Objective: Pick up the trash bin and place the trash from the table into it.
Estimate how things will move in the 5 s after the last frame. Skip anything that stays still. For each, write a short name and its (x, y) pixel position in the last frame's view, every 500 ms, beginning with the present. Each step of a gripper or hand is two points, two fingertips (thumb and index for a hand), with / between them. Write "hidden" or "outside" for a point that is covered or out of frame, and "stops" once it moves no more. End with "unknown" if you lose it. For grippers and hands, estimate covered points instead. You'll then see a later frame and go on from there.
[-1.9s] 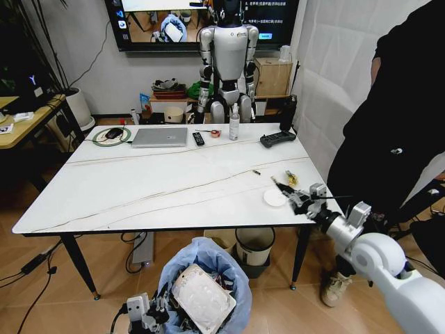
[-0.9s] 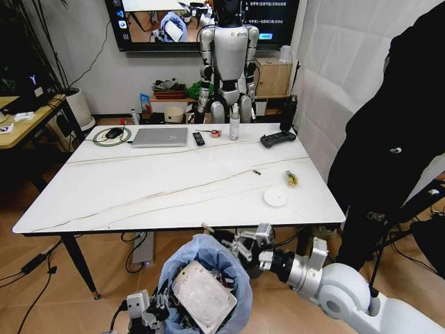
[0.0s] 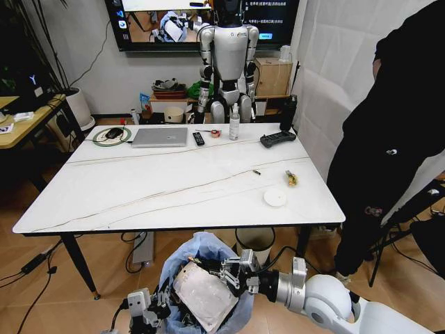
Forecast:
small gold and dark wrapper scrap: (195, 260) (203, 257) hidden hidden hidden hidden hidden hidden hidden hidden hidden
round white cup lid: (275, 198) (275, 198) (275, 198) (275, 198) (275, 198) (275, 198) (275, 198) (274, 197) (273, 196) (255, 192) (222, 214)
human hand on the right: outside outside outside outside (398, 108)/(395, 114) (408, 200)/(411, 206) (405, 195)/(408, 201) (398, 199)/(402, 205) (396, 198)/(401, 203) (395, 197)/(400, 202) (390, 196)/(395, 202)
robot's right gripper: (202, 264)/(202, 264) (214, 259)/(212, 264) (237, 209)/(224, 222) (263, 189)/(242, 197) (277, 189)/(257, 194) (278, 194)/(259, 200) (277, 194)/(259, 201) (272, 199)/(263, 203) (269, 203)/(268, 204) (254, 195)/(253, 195) (215, 212)/(215, 212)

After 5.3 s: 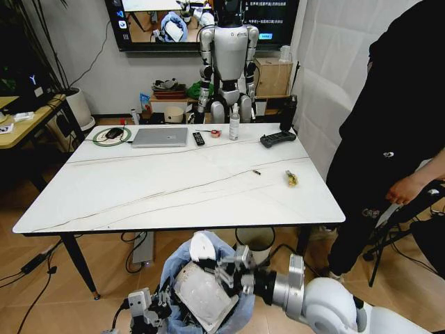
round white cup lid: (202, 249) (204, 261) (204, 266) (205, 268) (206, 269) (204, 267) stops
yellow snack wrapper: (291, 179) (291, 179) (291, 179) (291, 179) hidden hidden (291, 179) (292, 179) (292, 179) (268, 192) (227, 214)
robot's right gripper: (197, 259)/(197, 259) (207, 274)/(207, 275) (214, 261)/(205, 278) (232, 192)/(212, 210) (267, 169)/(246, 173) (284, 169)/(265, 169) (297, 171)/(277, 170) (303, 179)/(284, 178) (300, 180)/(290, 179) (295, 181)/(295, 181) (265, 179)/(265, 179)

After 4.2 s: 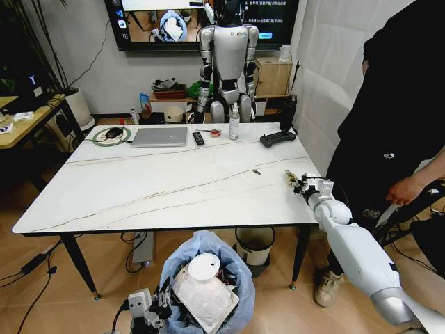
yellow snack wrapper: (292, 179) (251, 201) (211, 223) (189, 242) (195, 257) (198, 259) stops
human hand on the left: outside outside outside outside outside (288, 93)/(286, 88) (282, 101)/(280, 97) stops
human hand on the right: (386, 198)/(391, 203) (386, 199)/(391, 203) (386, 199)/(391, 204) (387, 199)/(392, 204) (389, 200)/(394, 205) (401, 199)/(407, 201) (425, 203)/(429, 209) outside outside (401, 186)/(403, 193) (394, 182)/(395, 189)
robot's right gripper: (298, 181)/(292, 180) (295, 176)/(294, 176) (243, 188)/(243, 188) (196, 257)/(196, 257) (206, 259)/(206, 259) (213, 254)/(205, 265) (219, 250)/(201, 276) (216, 250)/(197, 279) (219, 239)/(200, 268) (223, 206)/(201, 229) (255, 169)/(234, 175)

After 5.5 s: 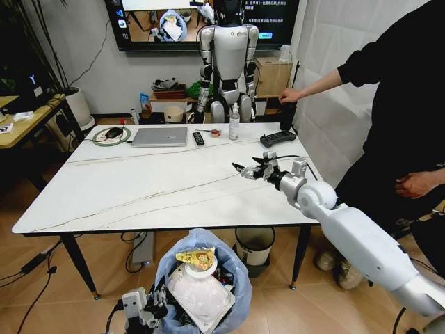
robot's right gripper: (252, 158)/(235, 163) (248, 161)/(231, 168) (257, 165)/(240, 170) (260, 166)/(243, 171) (266, 172)/(249, 176) (267, 171)/(250, 175) (266, 173)/(249, 176) (261, 175)/(254, 177) (259, 178)/(257, 178) (258, 176)/(257, 177) (261, 175)/(255, 176)

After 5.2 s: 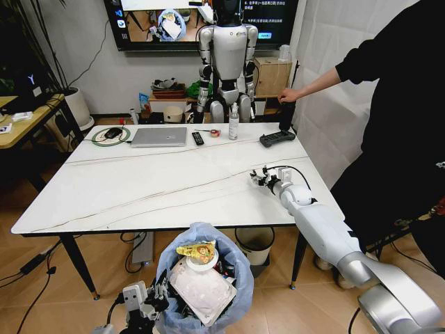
small dark candy wrapper: (254, 173) (254, 173) (255, 173) (256, 173) (254, 170) (246, 176) (233, 205) (219, 233) (212, 252) hidden hidden
robot's right gripper: (263, 173)/(252, 175) (268, 173)/(250, 176) (263, 174)/(254, 176) (259, 177)/(259, 177) (258, 173)/(257, 173) (257, 164)/(257, 164) (225, 195)/(225, 195) (217, 251)/(217, 251) (219, 256)/(219, 256) (225, 244)/(215, 257) (287, 199)/(262, 212)

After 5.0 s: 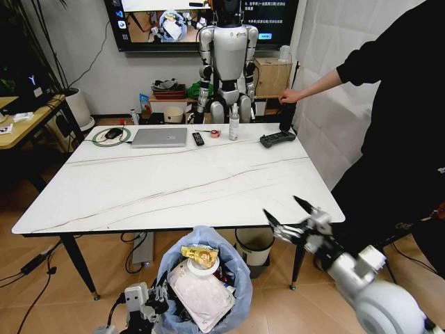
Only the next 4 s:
trash bin with blue liner: (204, 280) (200, 287) (197, 288) (200, 286) (202, 289) (201, 291) (199, 291) (197, 290) (192, 290)
round white cup lid: (203, 263) (202, 273) (200, 273) (201, 270) (202, 274) (201, 276) (199, 277) (197, 276) (191, 275)
yellow snack wrapper: (200, 255) (202, 265) (200, 265) (200, 262) (200, 267) (199, 269) (197, 269) (194, 269) (189, 268)
human hand on the left: (281, 104)/(279, 99) (281, 104)/(279, 99) (281, 104)/(280, 99) (281, 104)/(280, 99) (282, 101)/(280, 97) (283, 96)/(282, 92) (284, 92)/(283, 88) (285, 88)/(284, 84) (285, 83)/(284, 80)
robot's left gripper: (165, 273)/(165, 273) (164, 277)/(164, 277) (162, 276)/(162, 276) (164, 276)/(164, 276) (166, 283)/(166, 283) (164, 286)/(164, 286) (163, 287)/(163, 287) (162, 287)/(162, 287) (156, 285)/(156, 285)
robot's right gripper: (287, 199)/(262, 212) (357, 228)/(327, 232) (364, 245)/(333, 249) stops

